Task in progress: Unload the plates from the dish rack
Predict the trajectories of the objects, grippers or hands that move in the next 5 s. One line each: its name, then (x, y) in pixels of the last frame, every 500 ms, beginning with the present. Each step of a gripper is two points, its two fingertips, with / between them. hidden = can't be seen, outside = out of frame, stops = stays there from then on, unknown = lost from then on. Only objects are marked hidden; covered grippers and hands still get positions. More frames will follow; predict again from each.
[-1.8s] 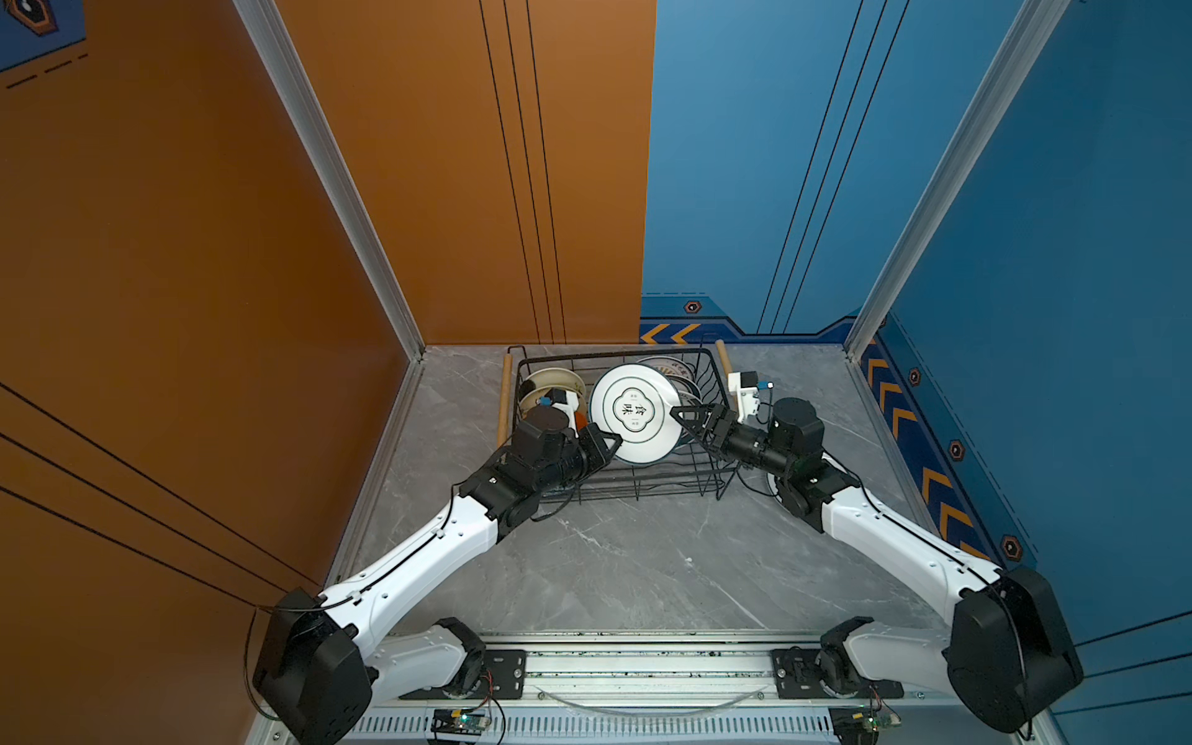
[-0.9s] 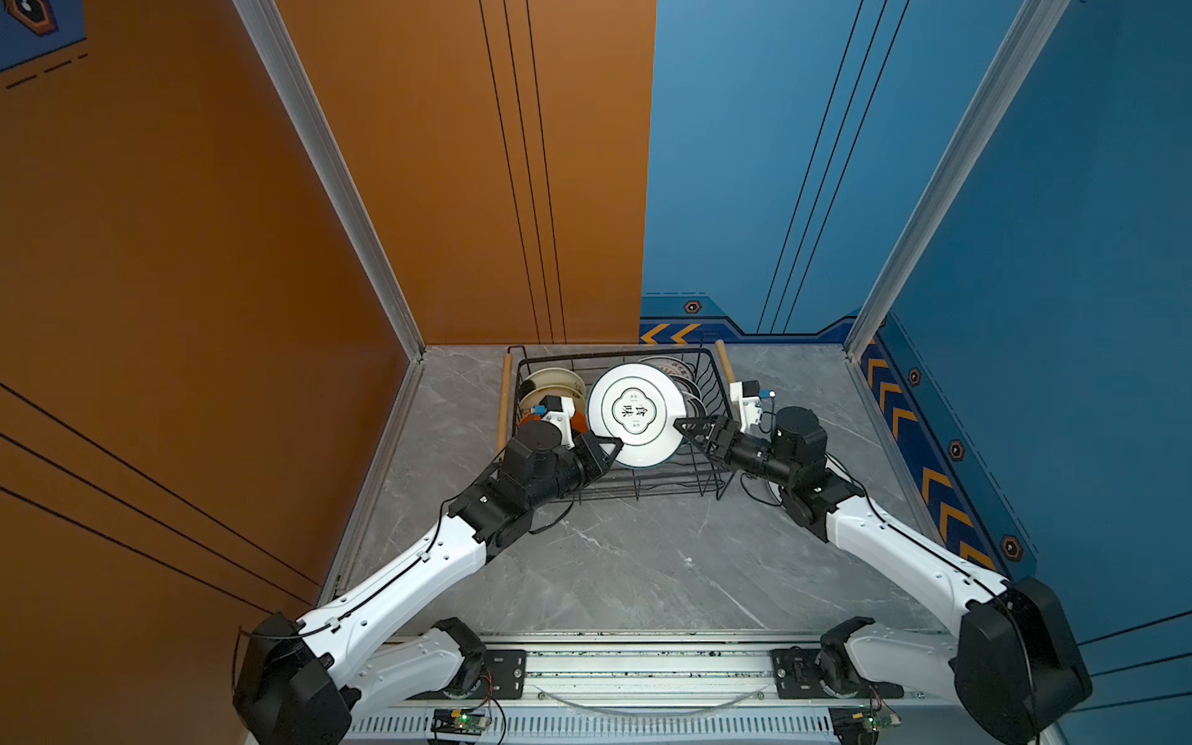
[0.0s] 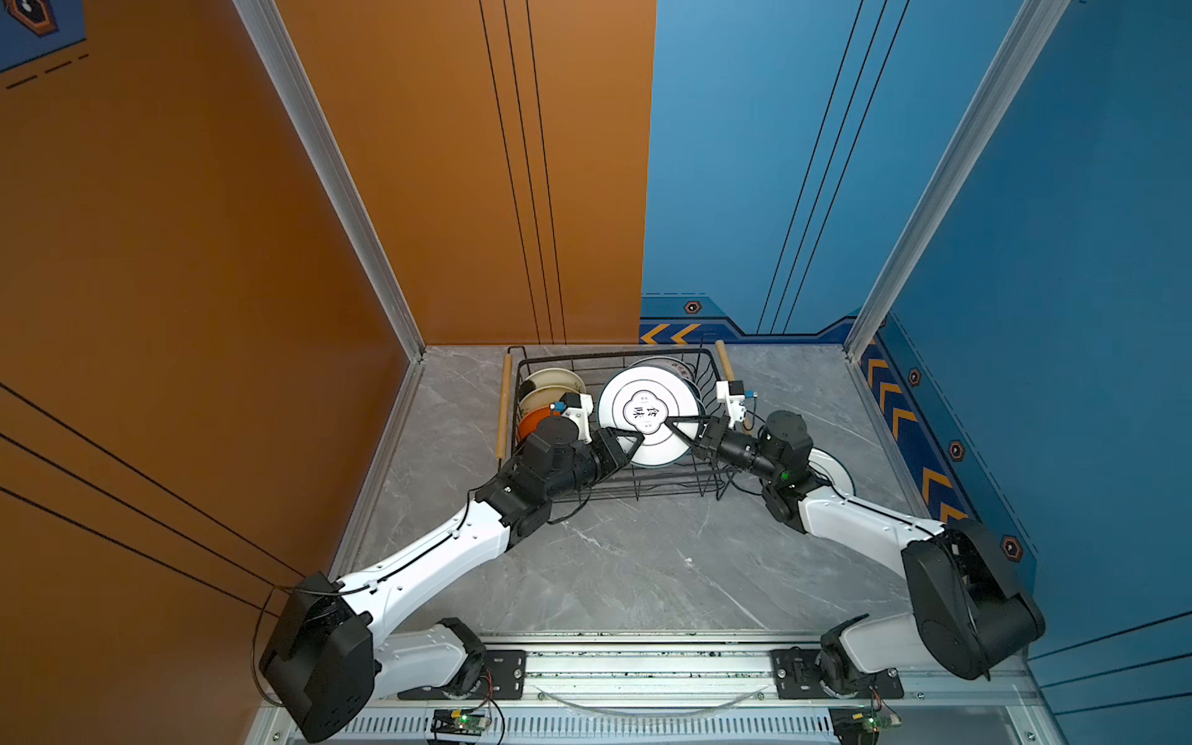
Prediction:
white plate with black characters: (648, 415) (690, 398) (767, 389) (827, 429) (825, 459) (822, 482) (815, 483) (809, 484) stops
robot's left gripper: (635, 444)/(643, 437) (616, 429)/(643, 420) (607, 421)/(649, 425) (620, 407)/(664, 427) (622, 407)/(662, 433) (622, 406)/(661, 433) (620, 406)/(658, 437) (615, 407)/(654, 437) (611, 408)/(650, 437) (619, 404)/(653, 436) (632, 393)/(657, 422)
robot's right gripper: (668, 422)/(668, 423) (710, 403)/(710, 404) (783, 398)/(784, 399) (845, 449)/(847, 451) (843, 489)/(845, 491) (840, 489)/(842, 491) (830, 491)/(840, 504) (821, 492)/(841, 514) (815, 491)/(841, 518) (812, 484)/(848, 519) (817, 472)/(851, 507)

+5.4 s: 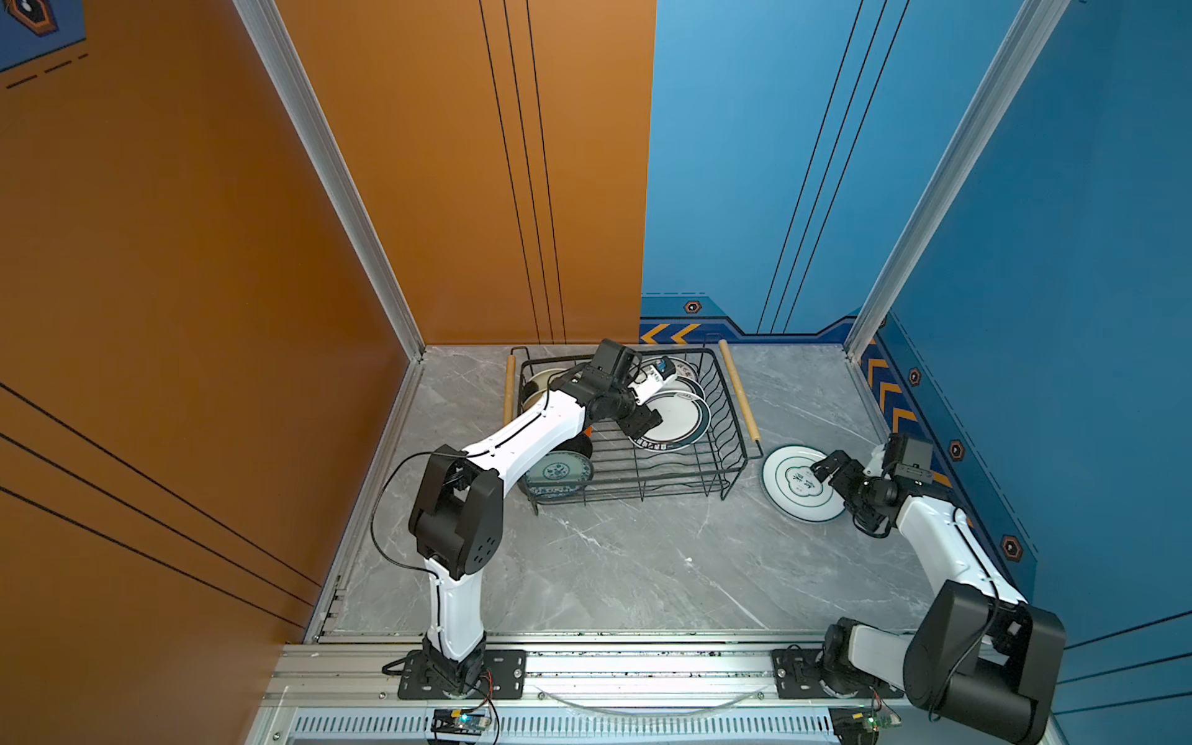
white plate with green rim: (670, 417) (670, 417) (670, 416) (669, 416) (669, 409) (669, 401) (669, 393) (652, 388) stops
robot's left gripper: (641, 397)/(660, 421) (649, 399)/(661, 417) (654, 402)/(661, 411) (655, 406)/(657, 410) (655, 406)/(656, 408) (651, 401)/(652, 403) (650, 387)/(652, 389) (625, 387)/(628, 387) (620, 393)/(622, 392) (625, 396)/(626, 394) (627, 403)/(629, 401)
robot's right gripper: (814, 469)/(848, 504) (812, 468)/(844, 503) (811, 467)/(843, 501) (811, 466)/(842, 501) (810, 466)/(842, 500) (811, 464)/(842, 499) (816, 454)/(847, 487) (779, 414)/(805, 437) (711, 409)/(726, 424) (679, 402)/(689, 415) (668, 396)/(671, 402)

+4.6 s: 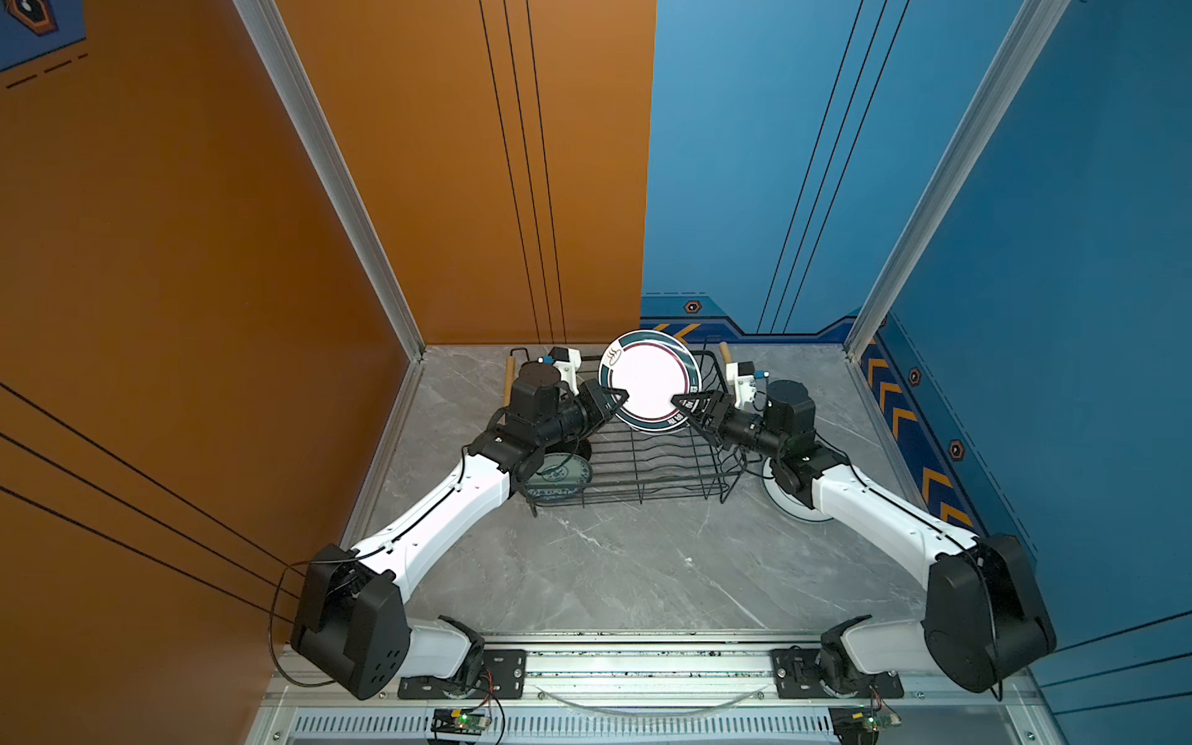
white plate with green rim: (650, 380) (649, 383) (648, 386) (682, 359) (785, 374) (837, 426) (837, 462) (829, 477) (825, 477) (816, 481) (810, 482)
robot's left gripper: (626, 396)/(627, 395) (628, 403)/(630, 401) (629, 408)/(640, 398) (615, 419)/(634, 412) (594, 405)/(634, 406) (618, 404)/(663, 424) (622, 406)/(663, 434) (622, 401)/(663, 428) (632, 402)/(674, 428) (632, 400)/(673, 425) (618, 393)/(661, 418)
robot's right gripper: (674, 400)/(682, 413) (668, 395)/(670, 400) (665, 395)/(666, 397) (703, 368)/(704, 370) (821, 378)/(823, 379) (853, 449)/(855, 451) (854, 476)/(856, 478) (845, 481)/(847, 483) (838, 481)/(841, 484) (829, 493)/(839, 504) (821, 488)/(841, 511)

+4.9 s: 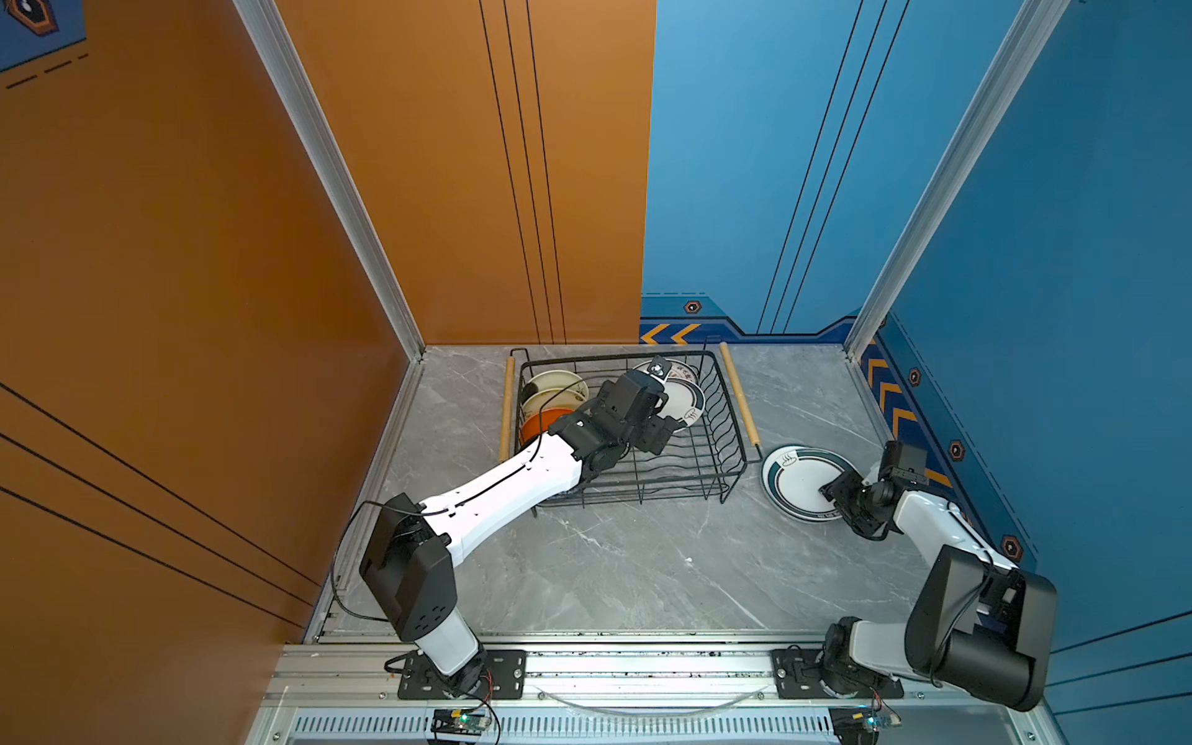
robot's left gripper: (621, 395)/(664, 419) (609, 390)/(652, 414) (608, 394)/(650, 420) (612, 386)/(649, 416) (628, 378)/(655, 409) (632, 374)/(656, 401) (640, 381)/(657, 403) (646, 391)/(655, 403) (649, 395)/(653, 400) (649, 393)/(651, 395) (645, 391)/(646, 393)
robot's right gripper: (823, 491)/(840, 512) (815, 487)/(842, 516) (807, 487)/(843, 521) (807, 482)/(844, 515) (813, 476)/(850, 510) (819, 469)/(856, 503) stops

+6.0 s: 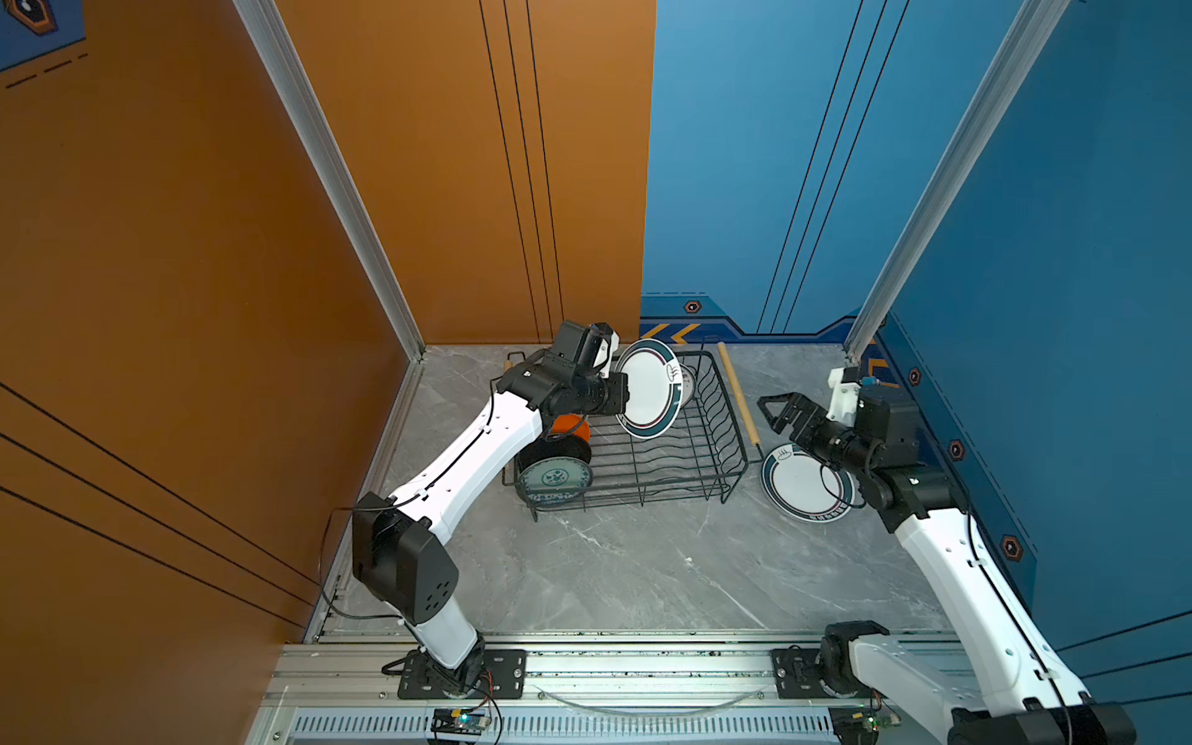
white plate with green rim: (648, 389) (656, 387) (663, 386) (674, 380) (685, 375) (796, 371) (825, 406) (827, 450) (826, 478) (821, 483) (814, 483)
robot's left gripper: (627, 397)/(630, 397) (634, 402)/(636, 401) (645, 406)/(647, 405) (652, 402)/(656, 398) (644, 413)/(662, 402) (602, 384)/(639, 389) (590, 370)/(637, 387) (591, 380)/(635, 400) (609, 380)/(652, 404) (601, 373)/(645, 395) (593, 371)/(638, 391)
robot's right gripper: (761, 403)/(794, 426) (692, 405)/(714, 424) (673, 395)/(681, 407) (679, 392)/(681, 396) (689, 393)/(690, 394) (808, 376)/(809, 378) (852, 458)/(855, 460) (849, 493)/(852, 495) (836, 488)/(839, 491) (829, 497)/(837, 507) (824, 495)/(841, 515)

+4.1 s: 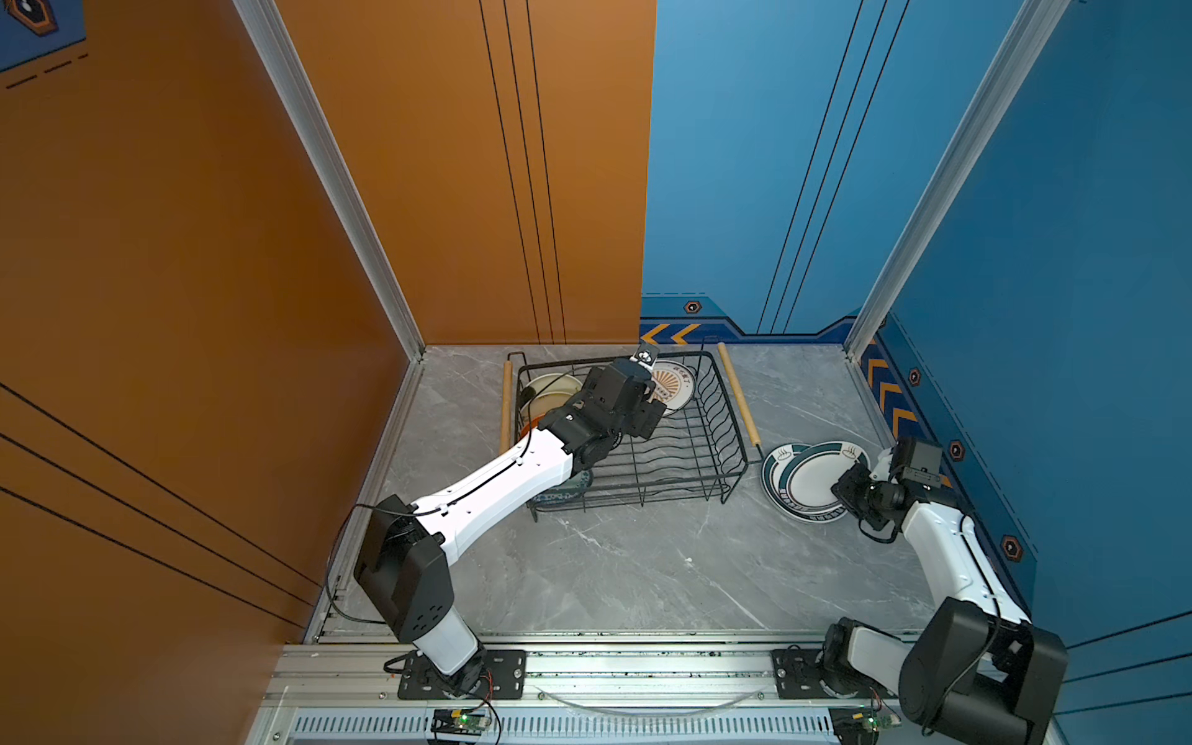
robot's left gripper: (608, 378)/(652, 402) (600, 371)/(645, 393) (593, 370)/(638, 391) (599, 373)/(641, 397) (612, 380)/(645, 413) (611, 366)/(636, 398) (621, 368)/(641, 398) (630, 373)/(645, 399) (646, 384)/(654, 400) stops
robot's right gripper: (835, 489)/(839, 493) (827, 498)/(838, 510) (823, 494)/(842, 517) (808, 493)/(842, 527) (808, 489)/(845, 523) (814, 480)/(851, 514) (811, 478)/(848, 512) (808, 477)/(845, 510) stops

